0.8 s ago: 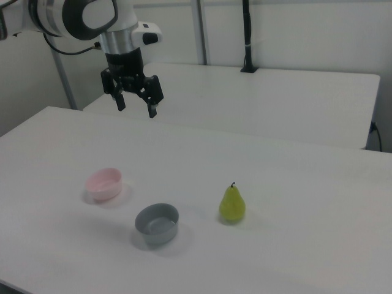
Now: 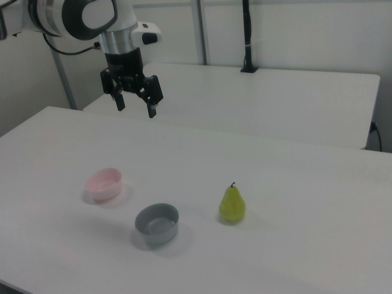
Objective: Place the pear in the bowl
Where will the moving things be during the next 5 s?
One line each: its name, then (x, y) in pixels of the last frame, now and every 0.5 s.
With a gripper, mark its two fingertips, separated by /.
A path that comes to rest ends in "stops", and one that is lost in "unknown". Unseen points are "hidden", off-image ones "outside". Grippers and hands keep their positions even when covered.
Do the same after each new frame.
green pear: (232, 205) (232, 205) (232, 205) (232, 205) (232, 205) (232, 205) (225, 197) (207, 176) (189, 155) (155, 135) (115, 121)
gripper: (153, 115)/(124, 109) (158, 115)/(126, 111) (185, 122)/(151, 124) (223, 151)/(189, 149) (238, 183)/(208, 178) (246, 199)/(218, 193) (244, 204)/(225, 200) (237, 194)/(219, 190) (204, 159)/(185, 156) (170, 132)/(151, 128) (123, 119)/(105, 115)

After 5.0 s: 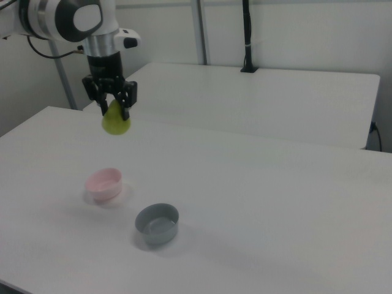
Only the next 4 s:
green pear: (116, 119) (110, 138) (103, 158) (100, 170) (101, 174) (103, 178) stops
gripper: (126, 118)/(108, 115) (106, 138)/(89, 135) (107, 159)/(91, 156) (110, 171)/(94, 169) (116, 173)/(94, 170) (118, 162)/(94, 158) (123, 147)/(98, 143) (133, 128)/(109, 122) (140, 120)/(117, 113)

